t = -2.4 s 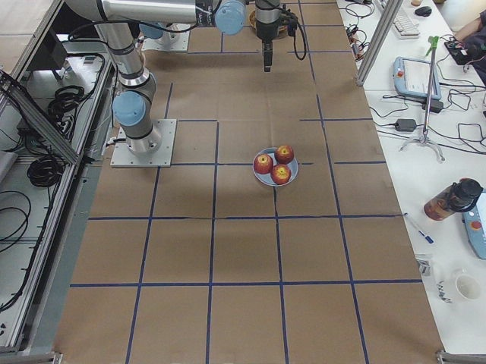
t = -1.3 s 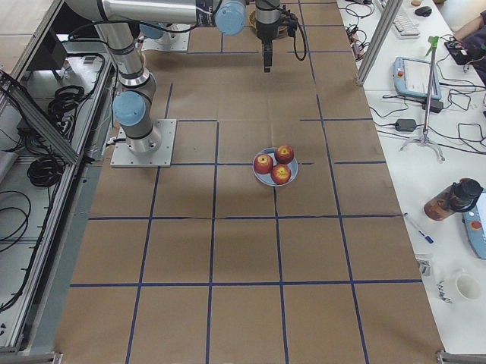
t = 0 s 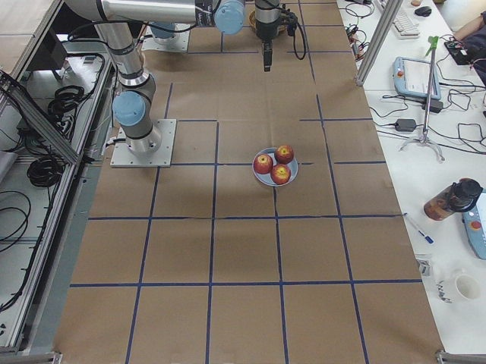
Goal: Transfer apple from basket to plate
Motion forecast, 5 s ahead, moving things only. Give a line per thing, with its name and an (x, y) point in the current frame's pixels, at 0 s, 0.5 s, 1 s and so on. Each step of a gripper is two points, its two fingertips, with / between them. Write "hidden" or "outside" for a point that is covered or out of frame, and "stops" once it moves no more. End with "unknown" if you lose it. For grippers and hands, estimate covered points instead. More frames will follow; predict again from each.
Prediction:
red-yellow apple: hidden hidden hidden hidden hidden (280, 32) (277, 49) (273, 67) (270, 77) stops
right gripper: outside outside outside outside outside (279, 36)/(279, 31) (275, 54)/(275, 48) (271, 72)/(271, 66) (269, 79)/(269, 72) (270, 71)/(271, 65) (272, 64)/(272, 58)

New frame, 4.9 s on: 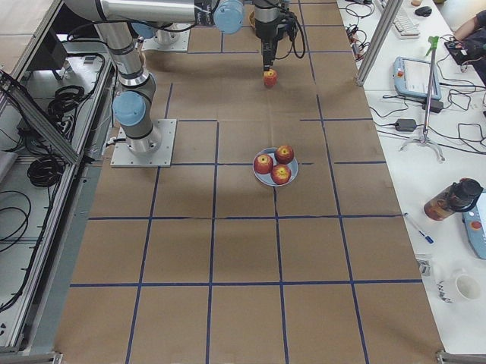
red-yellow apple: (270, 77) (270, 77) (270, 77) (270, 77) (270, 77) (273, 75) (276, 73) (279, 71) (285, 93) (284, 123) (281, 148)
left gripper: (267, 71)/(267, 65) (272, 67)/(272, 62) (278, 64)/(278, 59) (281, 70)/(281, 65) (276, 79)/(275, 73) (276, 80)/(275, 74) (276, 79)/(276, 73) (277, 78)/(277, 72) (285, 102)/(284, 94) (285, 131)/(284, 123) (284, 157)/(283, 148)

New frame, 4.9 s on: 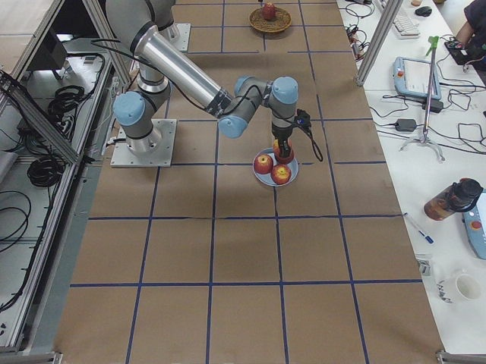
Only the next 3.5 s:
left gripper: (284, 156)/(283, 147) (283, 162)/(282, 153) (283, 163)/(282, 152) (283, 151)/(281, 140) (280, 126)/(279, 116) (275, 101)/(275, 93) (263, 78)/(263, 71) (262, 72)/(263, 66)

